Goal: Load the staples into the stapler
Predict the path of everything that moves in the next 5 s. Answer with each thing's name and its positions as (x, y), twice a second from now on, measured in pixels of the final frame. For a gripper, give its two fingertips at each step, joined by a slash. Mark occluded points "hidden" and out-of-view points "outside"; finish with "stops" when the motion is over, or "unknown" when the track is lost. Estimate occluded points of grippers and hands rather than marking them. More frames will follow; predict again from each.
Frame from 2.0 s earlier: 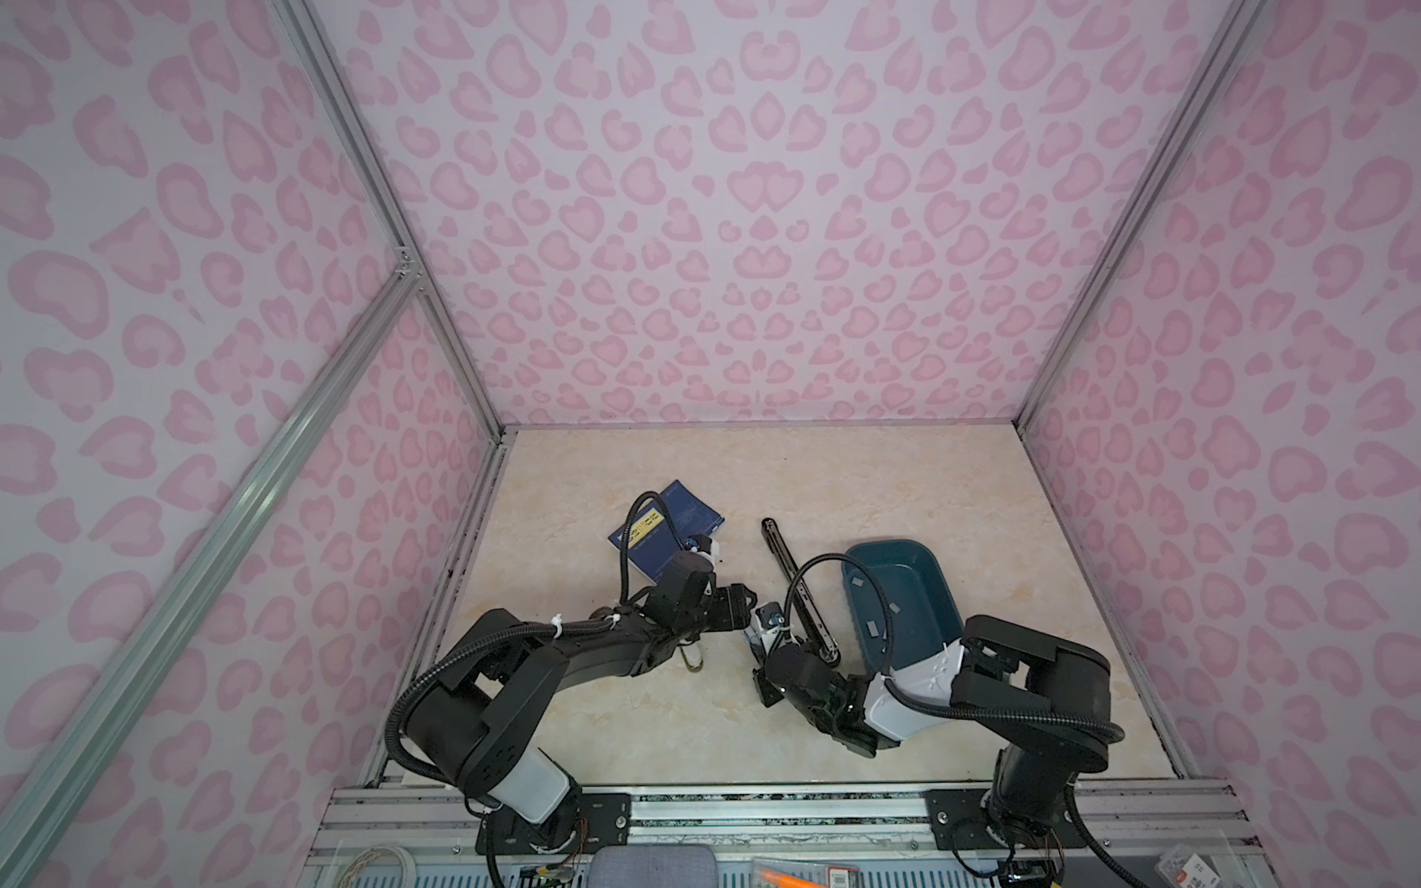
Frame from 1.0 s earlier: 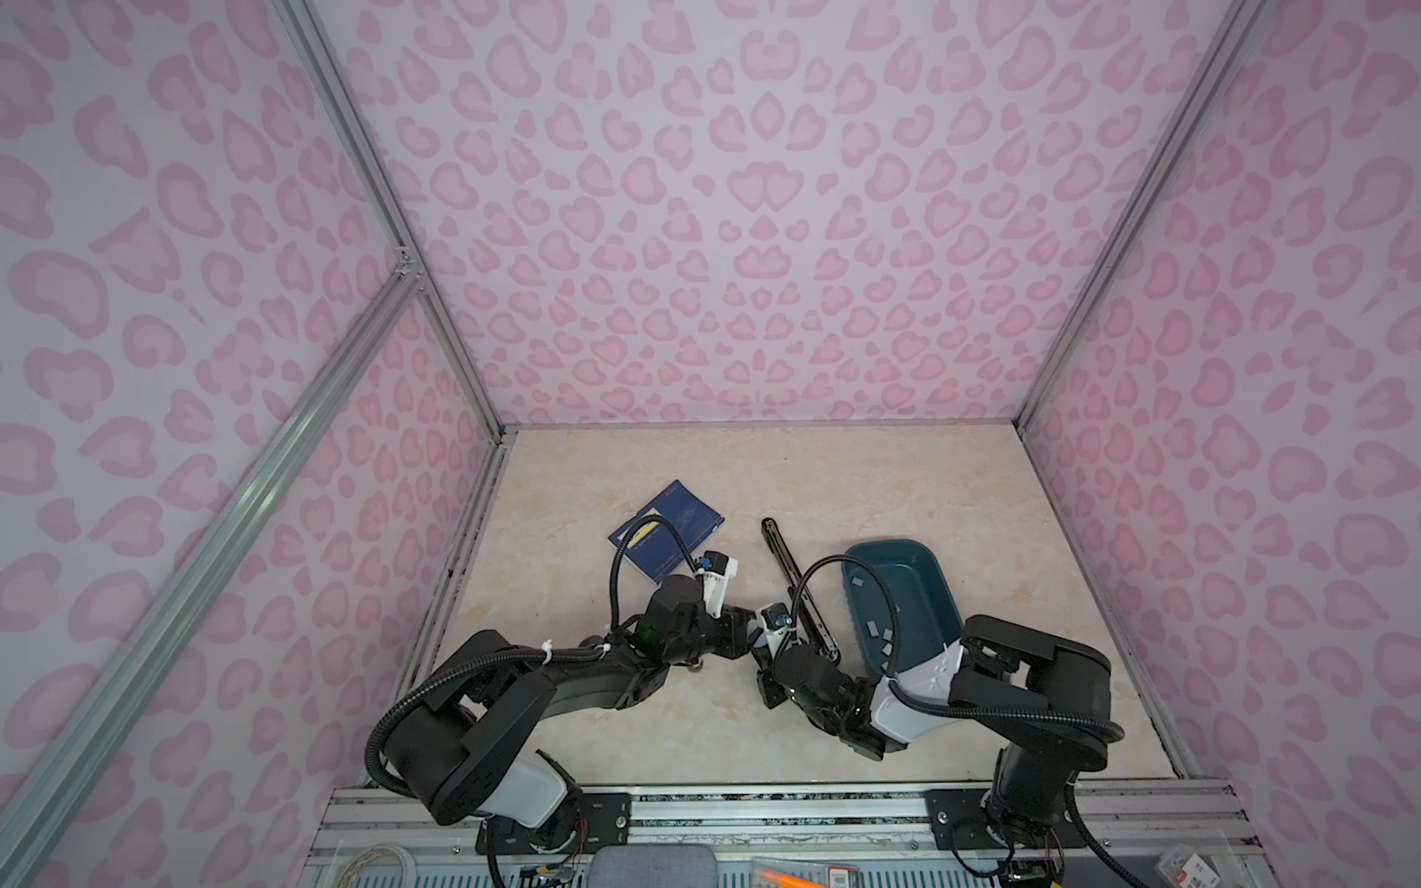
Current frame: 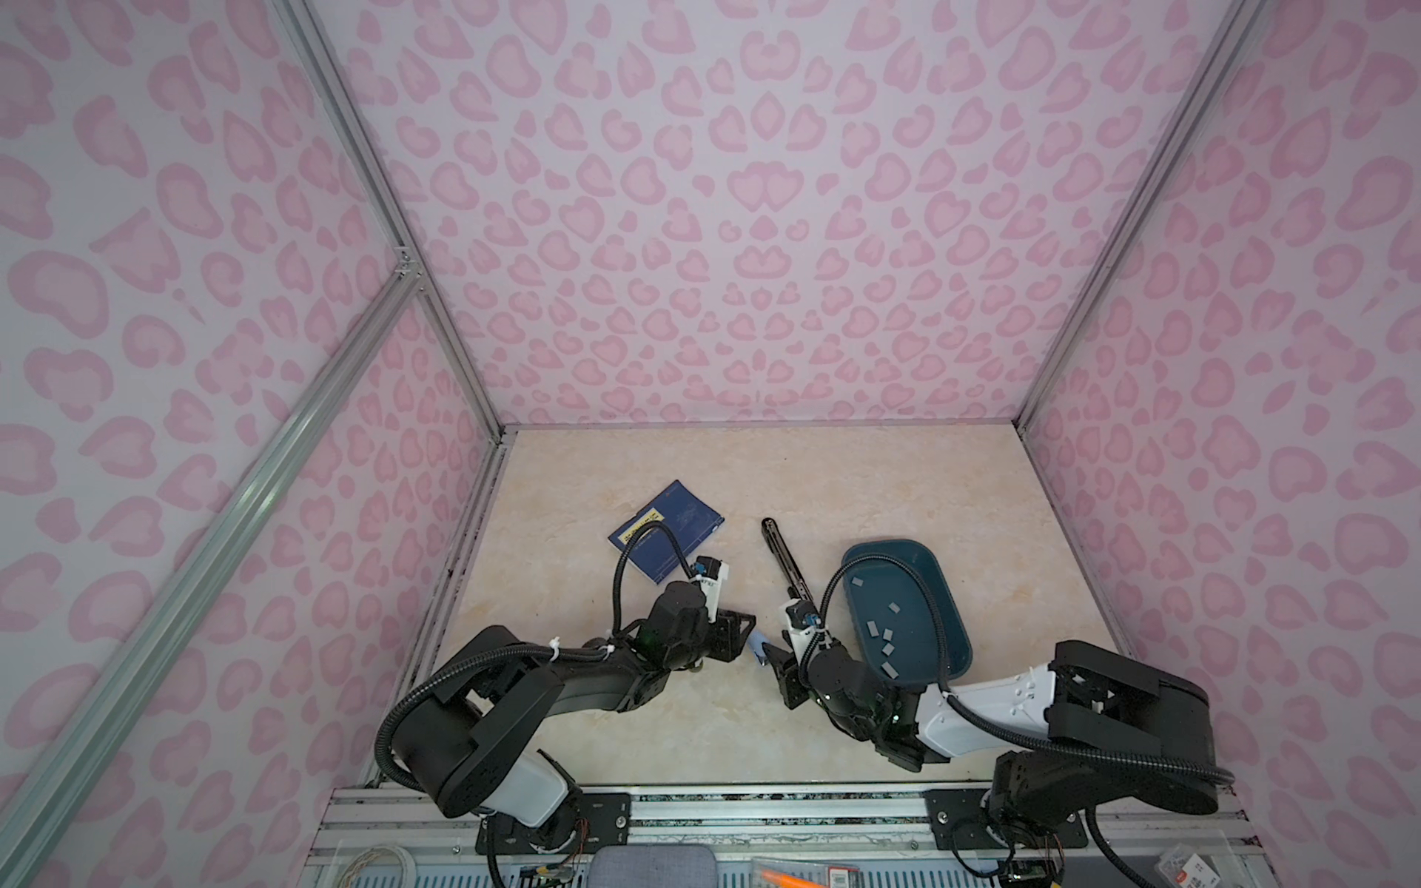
robot's left gripper: (736, 617)/(756, 621) (737, 623)/(757, 628) (738, 624)/(758, 629) (741, 623)/(759, 628) (742, 621)/(760, 626) (742, 620)/(761, 625) (742, 620)/(760, 625) (741, 619)/(759, 623) (742, 616)/(760, 621) (733, 582)/(753, 585) (700, 593)/(721, 595)

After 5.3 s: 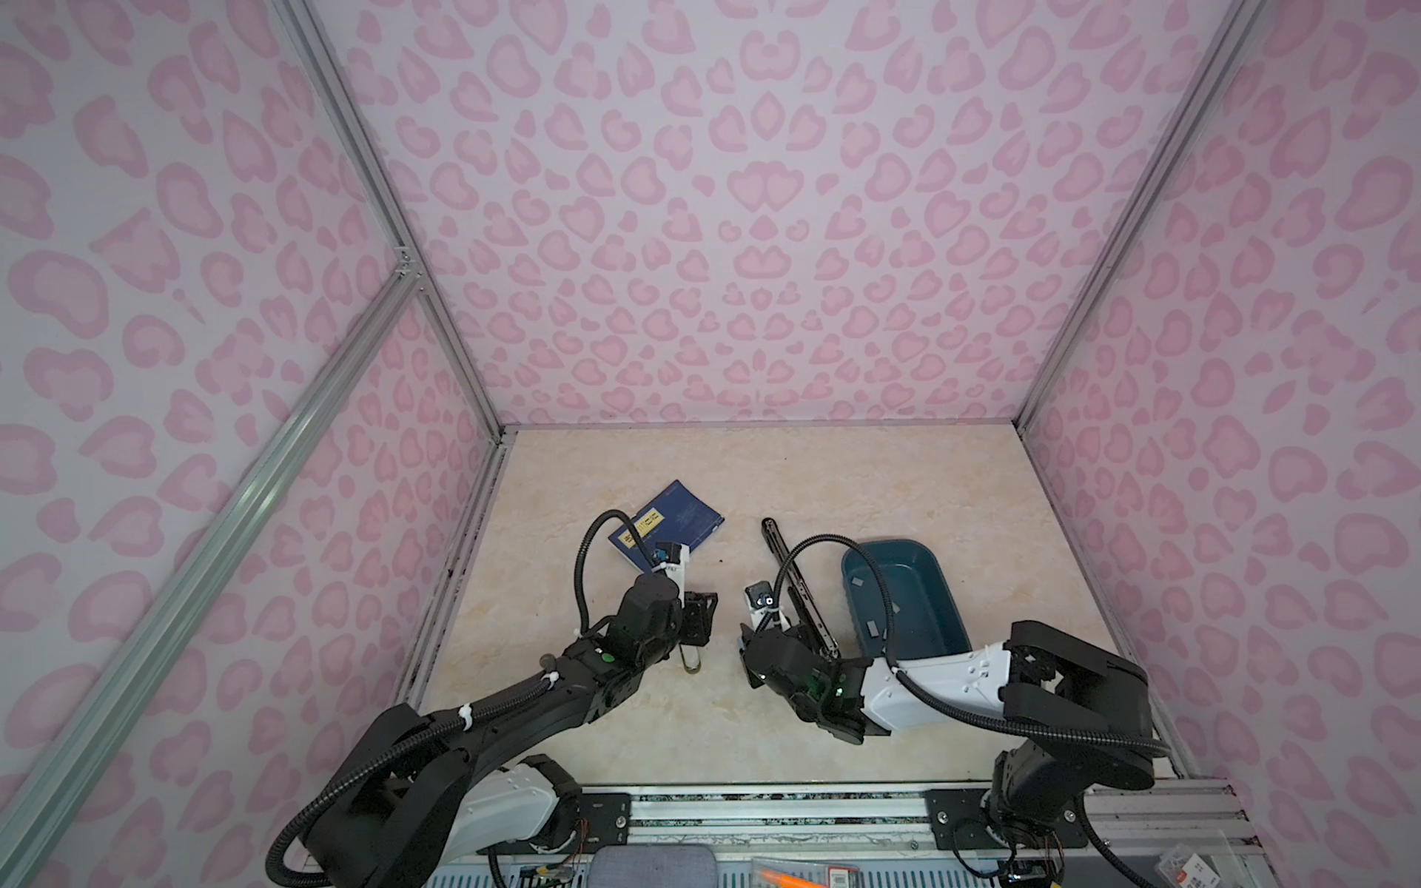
black stapler: (802, 593) (802, 593) (800, 593) (793, 594) (787, 596) (779, 603) (772, 611) (782, 614) (791, 622) stops
robot's left gripper: (696, 595)/(717, 597) (723, 591)/(752, 598) (731, 592)/(767, 601) (738, 582)/(775, 581) (748, 579)/(783, 571) (767, 546)/(794, 535) (748, 522)/(771, 513) (769, 544)/(791, 545) stops
robot's right gripper: (743, 626)/(760, 618) (798, 626)/(826, 616) (809, 637)/(833, 628) (808, 637)/(814, 635) (800, 632)/(806, 631) (794, 634)/(800, 633) (787, 646)/(793, 643) (793, 644)/(800, 641) (801, 649)/(815, 642) (813, 659)/(831, 648) (811, 663)/(820, 657)

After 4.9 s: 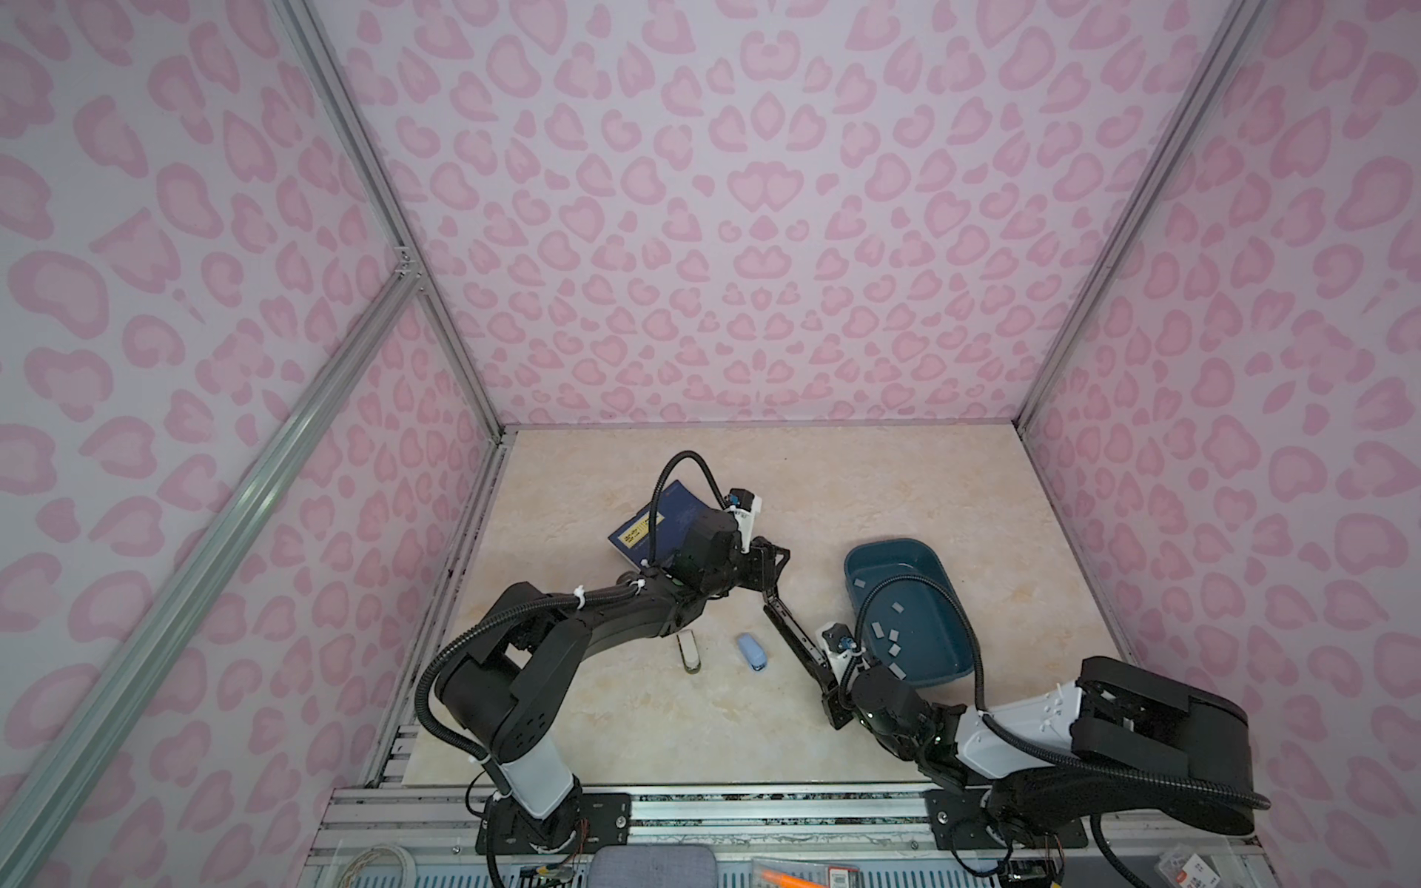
robot's left gripper: (765, 550)/(790, 555) (768, 551)/(793, 557) (792, 575)/(818, 593) (804, 597)/(835, 626) (791, 592)/(834, 627) (786, 575)/(830, 607) (766, 581)/(813, 606) (759, 592)/(806, 614) (761, 592)/(808, 612) (760, 596)/(807, 617) (753, 580)/(803, 601)
robot's right gripper: (810, 664)/(822, 656) (809, 660)/(815, 656) (811, 660)/(817, 656) (811, 659)/(817, 656) (813, 660)/(819, 656) (813, 659)/(819, 655) (809, 655)/(825, 646) (819, 636)/(832, 629) (808, 643)/(816, 638) (802, 644)/(807, 641) (796, 632)/(817, 622)

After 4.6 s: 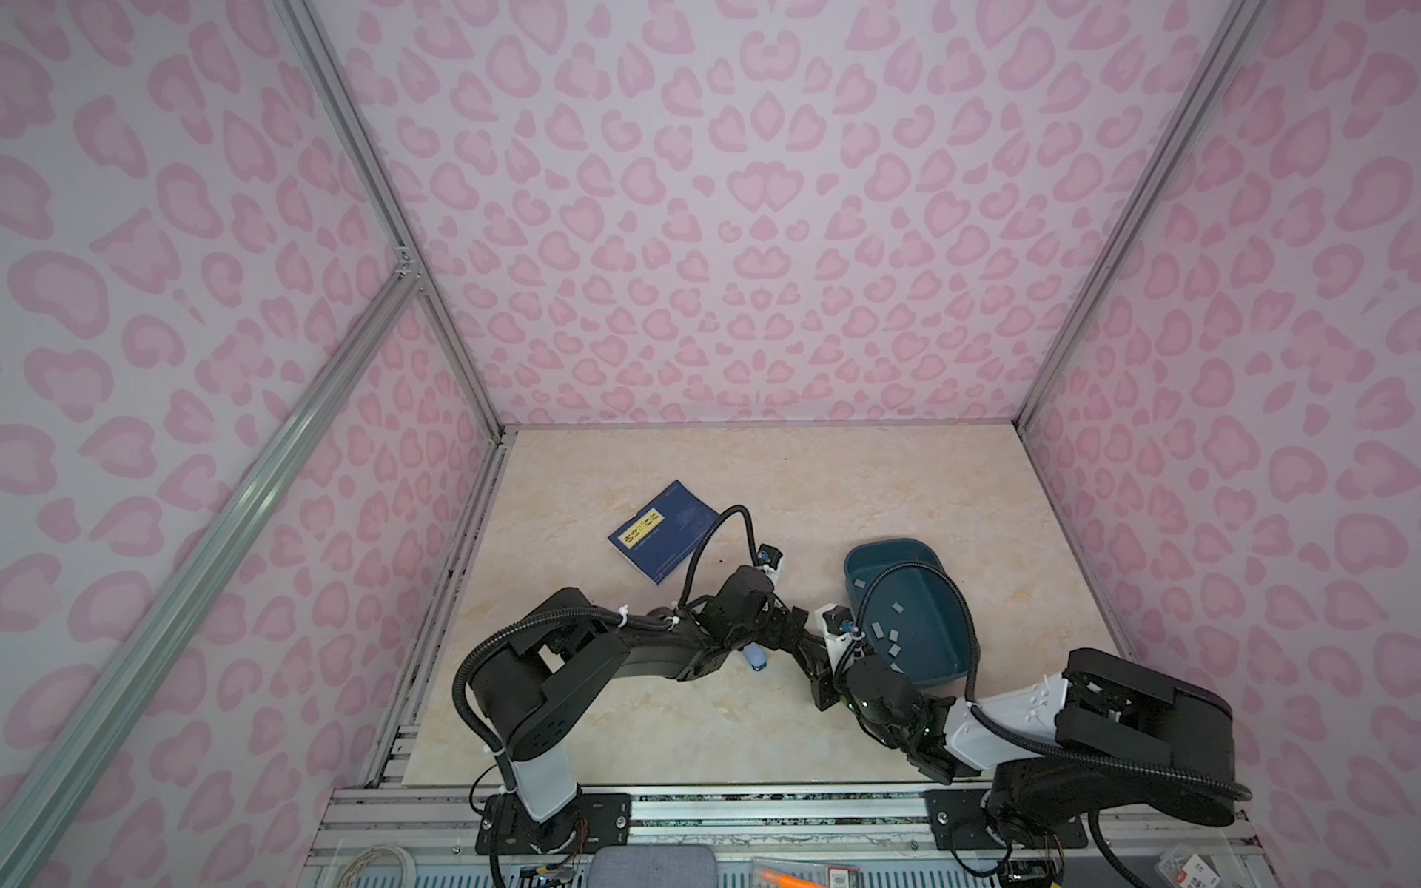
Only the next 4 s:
robot's left gripper: (760, 596)/(807, 617) (750, 570)/(801, 591) (616, 537)/(681, 531) (505, 606)/(567, 580) (503, 611)/(565, 587) (509, 594)/(564, 569) (500, 580)/(555, 554) (529, 550)/(583, 538) (533, 549)/(588, 538)
robot's right gripper: (802, 644)/(806, 641) (796, 622)/(823, 610) (854, 530)/(918, 536) (1046, 578)/(1093, 621) (973, 600)/(1001, 629) (934, 585)/(957, 610) (969, 562)/(1017, 582) (950, 545)/(1007, 556) (946, 535)/(1004, 545)

